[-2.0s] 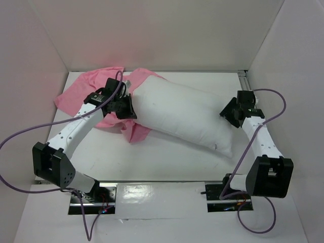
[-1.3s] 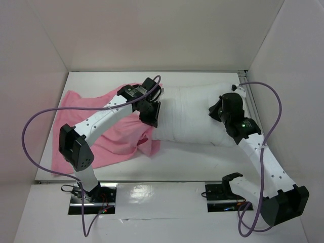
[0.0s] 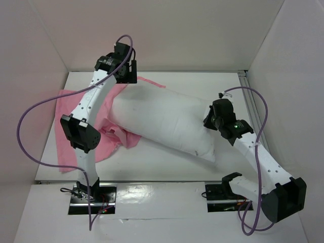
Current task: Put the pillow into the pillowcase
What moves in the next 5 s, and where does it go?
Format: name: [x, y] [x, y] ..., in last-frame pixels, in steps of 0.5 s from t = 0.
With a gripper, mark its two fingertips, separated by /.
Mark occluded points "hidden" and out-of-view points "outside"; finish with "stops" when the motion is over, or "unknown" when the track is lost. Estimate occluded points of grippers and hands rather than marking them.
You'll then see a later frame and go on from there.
white pillow: [165, 119] [164, 120] [164, 120] [159, 118] [151, 119] [152, 125] [153, 127] [157, 128] [170, 129] [170, 129] [165, 128]
pink pillowcase: [98, 123] [97, 123] [97, 122] [95, 123] [90, 126] [90, 129] [89, 130] [90, 131] [96, 131] stops
robot's left gripper: [113, 82]/[131, 82] [123, 87]/[123, 87] [139, 88]/[139, 88] [178, 94]/[178, 94] [158, 85]/[158, 85] [117, 87]/[133, 87] [112, 91]/[123, 91] [120, 90]/[120, 90] [131, 89]/[131, 89] [132, 89]/[132, 89] [128, 89]/[132, 89]
robot's right gripper: [205, 121]/[205, 121] [204, 121]/[204, 121] [200, 122]/[200, 122] [189, 115]/[189, 115] [189, 115]/[189, 115] [191, 126]/[191, 126] [192, 127]/[192, 127] [185, 130]/[203, 130] [204, 120]/[220, 129] [214, 113]/[229, 124] [205, 121]/[205, 121]

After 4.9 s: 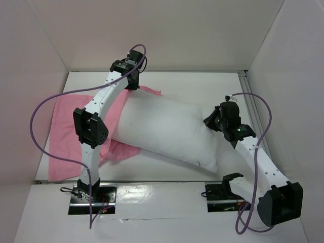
white pillow: [165, 128] [166, 128] [165, 128] [165, 129] [166, 125] [175, 118] [165, 129] [163, 131] [163, 131] [163, 130] [162, 125]
pink pillowcase: [95, 131] [95, 131] [95, 130] [100, 120] [102, 115] [117, 110] [112, 100] [116, 95] [115, 95] [115, 94] [111, 93]
robot's left gripper: [129, 89]/[132, 89] [129, 89]/[131, 90] [132, 87]/[132, 87] [154, 92]/[154, 92] [156, 88]/[156, 88] [170, 91]/[170, 91] [157, 93]/[172, 95] [100, 115]/[115, 109] [102, 127]/[115, 120] [106, 123]/[109, 121] [119, 119]/[119, 119]
robot's right gripper: [205, 121]/[205, 121] [207, 122]/[207, 122] [207, 122]/[207, 122] [196, 121]/[196, 121] [190, 107]/[190, 107] [180, 104]/[180, 104] [185, 132]/[202, 133] [172, 106]/[191, 103] [137, 125]/[153, 114] [135, 125]/[150, 114] [142, 120]/[142, 120]

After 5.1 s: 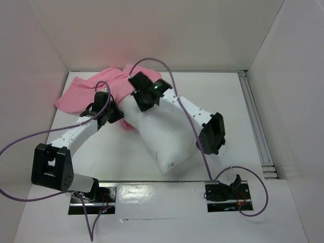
white pillow: [162, 124] [176, 97] [172, 108] [168, 126] [167, 126] [166, 125] [165, 125] [165, 125] [162, 125] [161, 121] [173, 113]
pink pillowcase: [110, 93] [110, 94] [102, 108] [98, 125] [96, 125] [96, 125] [95, 125] [95, 125] [94, 124] [101, 119] [127, 104]
robot's left gripper: [125, 116]/[125, 116] [146, 117]/[146, 117] [156, 107]/[156, 107] [136, 112]/[146, 111] [126, 91]/[141, 89] [127, 92]/[136, 93] [128, 93]/[142, 95] [127, 96]/[136, 98] [125, 92]/[125, 92] [153, 95]/[153, 95] [169, 92]/[169, 92]
robot's right gripper: [143, 109]/[143, 109] [159, 102]/[159, 102] [162, 85]/[162, 85] [141, 129]/[155, 124] [205, 89]/[221, 95] [205, 112]/[217, 121] [203, 113]/[216, 121] [203, 113]/[216, 121] [203, 113]/[217, 121] [180, 111]/[180, 111] [182, 112]/[182, 112]

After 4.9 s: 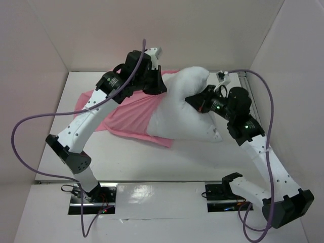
white pillow: [177, 109] [158, 129] [157, 130] [152, 131] [122, 135] [123, 132] [125, 124] [126, 114] [137, 122] [149, 130] [160, 137]
pink pillowcase: [127, 108] [127, 90] [129, 88] [130, 88] [134, 89] [133, 88] [140, 87] [151, 86] [167, 91] [184, 97] [199, 101]
robot's left gripper: [167, 90]/[167, 90] [170, 94]/[174, 94] [138, 90]/[153, 91] [135, 109]/[148, 111] [127, 128]/[146, 132] [135, 134]/[135, 134] [136, 119]/[136, 119] [130, 92]/[130, 92] [160, 116]/[160, 116] [126, 99]/[141, 97] [123, 105]/[136, 102]
robot's right gripper: [185, 99]/[185, 99] [171, 146]/[174, 145] [190, 118]/[198, 118] [173, 131]/[175, 130] [174, 127]/[188, 129] [164, 130]/[177, 131] [159, 121]/[159, 121] [158, 115]/[158, 115] [172, 158]/[178, 157] [169, 131]/[184, 128] [155, 116]/[171, 114]

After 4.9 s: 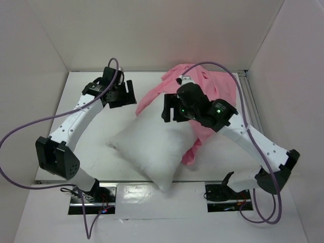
white pillow: [159, 137] [166, 139] [181, 140] [186, 140] [192, 114] [176, 111] [186, 96] [168, 129] [169, 129] [170, 129] [162, 127]
pink pillowcase: [198, 101] [199, 102] [197, 100] [196, 99] [179, 83] [145, 92] [149, 81] [144, 97] [147, 99] [148, 99] [145, 98]
robot's left gripper: [122, 105]/[136, 102] [146, 128]/[158, 128] [136, 121]/[151, 120] [153, 123]/[158, 123] [159, 111]/[159, 111] [156, 129]/[156, 129] [162, 111]/[162, 111] [136, 146]/[146, 146] [130, 115]/[143, 114] [136, 102]/[149, 104] [151, 104]/[151, 104]
robot's right gripper: [161, 116]/[177, 114] [175, 129]/[190, 129] [172, 110]/[191, 109] [178, 121]/[180, 121] [186, 87]/[186, 87] [169, 99]/[169, 99] [172, 73]/[172, 73] [138, 109]/[153, 107] [194, 107]/[210, 111] [198, 132]/[212, 142] [187, 141]/[188, 143]

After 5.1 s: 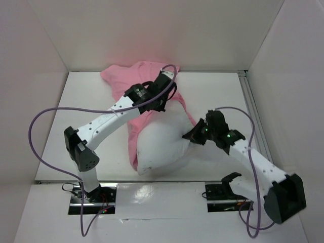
white pillow: [160, 127] [151, 124] [145, 129] [145, 129] [146, 127] [149, 112] [142, 121] [148, 121] [151, 120] [151, 120] [148, 117]
pink pillowcase: [144, 97] [134, 106] [119, 102] [117, 102] [118, 102] [125, 103] [118, 109] [121, 110] [123, 107] stops
robot's left gripper: [159, 105]/[159, 105] [158, 114]/[158, 114] [147, 115]/[159, 119] [157, 101]/[169, 107] [163, 103]/[163, 103] [171, 90]/[171, 90] [184, 109]/[184, 109] [180, 104]/[191, 107] [126, 140]/[141, 140] [136, 150]/[149, 148] [152, 137]/[152, 137]
robot's right gripper: [184, 136]/[184, 136] [171, 115]/[171, 115] [164, 123]/[177, 127] [187, 125]/[199, 134] [179, 135]/[179, 135] [171, 99]/[171, 99] [166, 113]/[166, 113] [177, 112]/[182, 116] [186, 121]/[197, 127] [168, 141]/[180, 144] [162, 131]/[162, 131]

